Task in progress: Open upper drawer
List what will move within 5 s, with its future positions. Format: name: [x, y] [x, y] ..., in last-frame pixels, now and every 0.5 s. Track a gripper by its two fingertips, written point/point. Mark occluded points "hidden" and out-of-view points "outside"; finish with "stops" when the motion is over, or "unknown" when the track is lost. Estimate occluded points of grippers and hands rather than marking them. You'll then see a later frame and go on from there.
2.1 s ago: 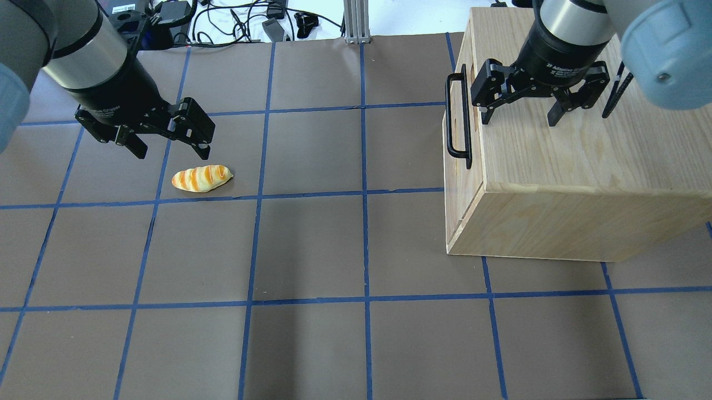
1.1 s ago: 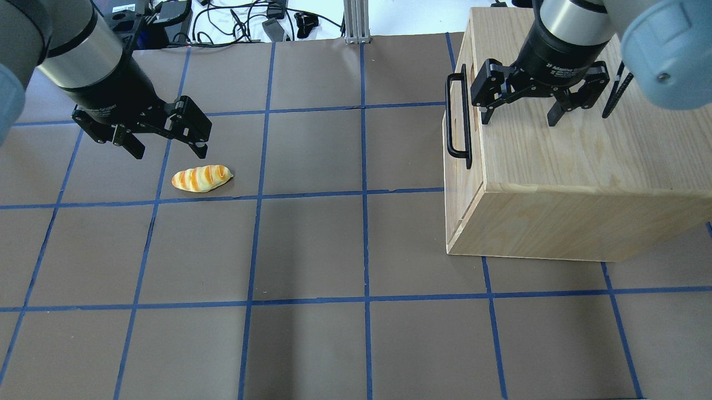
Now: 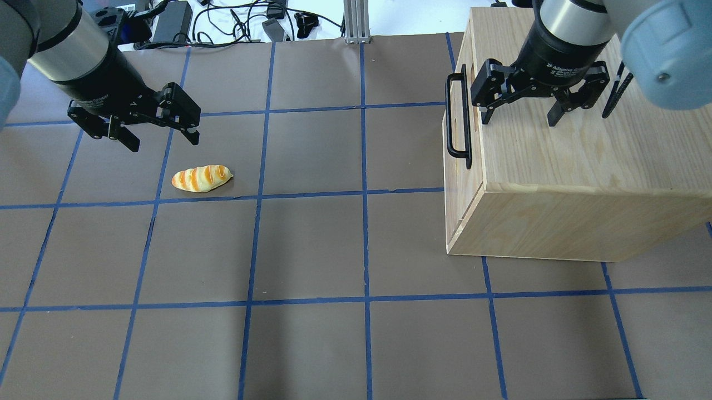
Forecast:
robot's left gripper: [141, 148]/[196, 141] [200, 135]/[251, 122] [265, 138]/[315, 124] [329, 136]/[377, 118] [365, 138]/[412, 119] [385, 138]/[432, 118] [400, 137]/[446, 116] [405, 139]/[451, 118] stops

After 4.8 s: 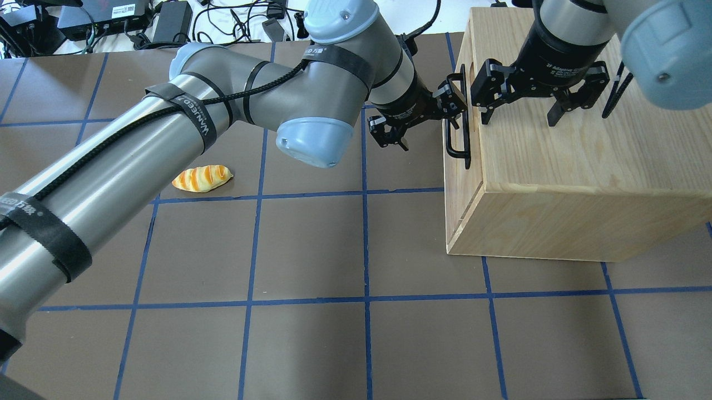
wooden drawer with black handle: [541, 116] [538, 116] [534, 116] [529, 116] [522, 116] [512, 116] [497, 116] [481, 116] [465, 116] [450, 116] [431, 115]
robot's left gripper: [408, 146]/[453, 126] [406, 137]/[451, 119] [402, 136]/[447, 120] [395, 129]/[441, 115] [388, 122]/[434, 110] [377, 118]/[423, 107] [363, 110]/[408, 99] [348, 104]/[393, 94] [333, 99]/[378, 90] [323, 96]/[367, 87] [306, 90]/[349, 81]

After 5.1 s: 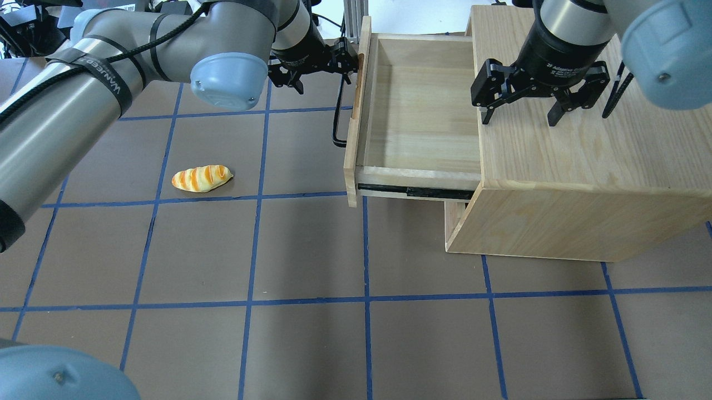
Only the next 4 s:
wooden drawer with black handle: [428, 114] [416, 112] [409, 112] stops
robot's left gripper: [304, 90]/[347, 80] [292, 85]/[335, 75] [280, 83]/[323, 72] [280, 83]/[324, 71] [258, 65]/[306, 56] [166, 54]/[219, 47] [109, 65]/[167, 63] [119, 100]/[177, 99] [133, 113]/[190, 114]

